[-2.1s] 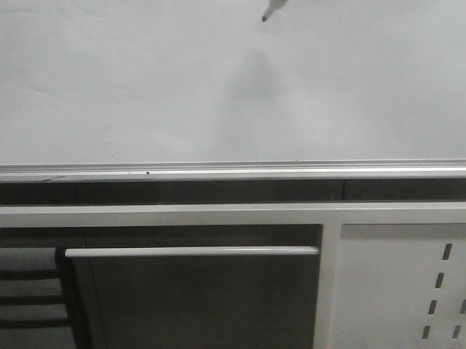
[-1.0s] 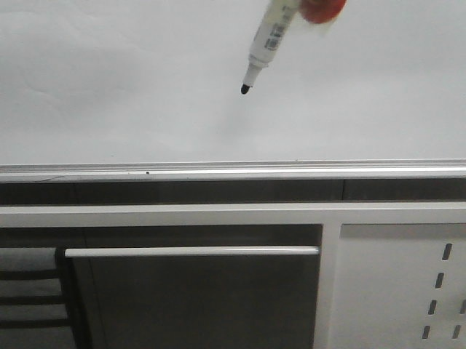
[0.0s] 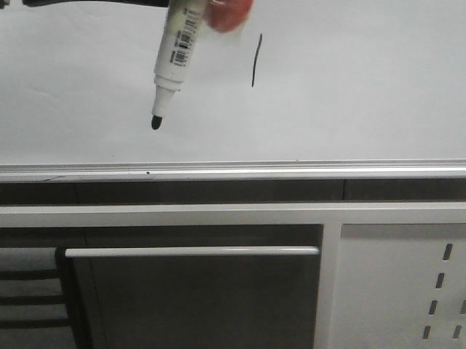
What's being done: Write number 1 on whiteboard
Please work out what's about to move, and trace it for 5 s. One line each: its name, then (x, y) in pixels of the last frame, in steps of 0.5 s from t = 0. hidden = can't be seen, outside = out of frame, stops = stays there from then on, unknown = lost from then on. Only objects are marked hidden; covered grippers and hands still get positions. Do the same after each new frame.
white marker with red magnet: (183, 38) (186, 40) (120, 20) (110, 16) (112, 11) (74, 9) (58, 9) (70, 10) (83, 11) (84, 10) (91, 14)

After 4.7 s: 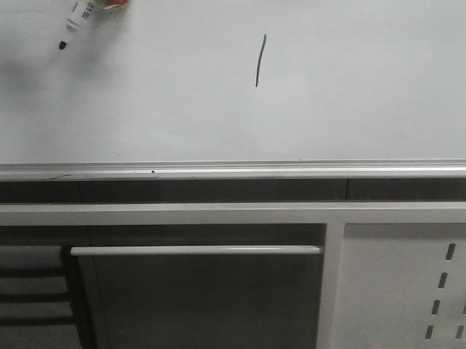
white marker with red magnet: (84, 10) (96, 16) hidden hidden (83, 6) (105, 10) (107, 10) (104, 10) stops

